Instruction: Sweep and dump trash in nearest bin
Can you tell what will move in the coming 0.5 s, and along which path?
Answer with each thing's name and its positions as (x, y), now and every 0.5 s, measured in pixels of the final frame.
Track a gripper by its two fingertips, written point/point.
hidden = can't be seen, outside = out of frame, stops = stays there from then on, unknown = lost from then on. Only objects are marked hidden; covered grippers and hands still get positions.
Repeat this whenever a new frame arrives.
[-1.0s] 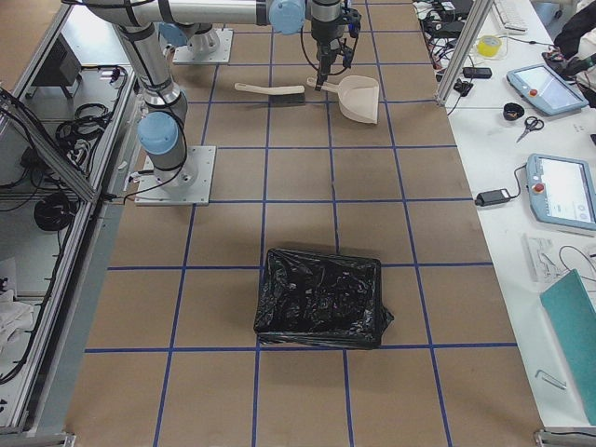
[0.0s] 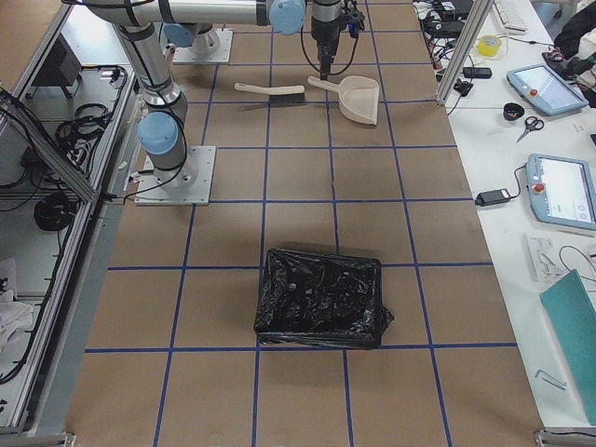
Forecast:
robot's left gripper: (330, 52)/(330, 63) (337, 6)/(337, 17)

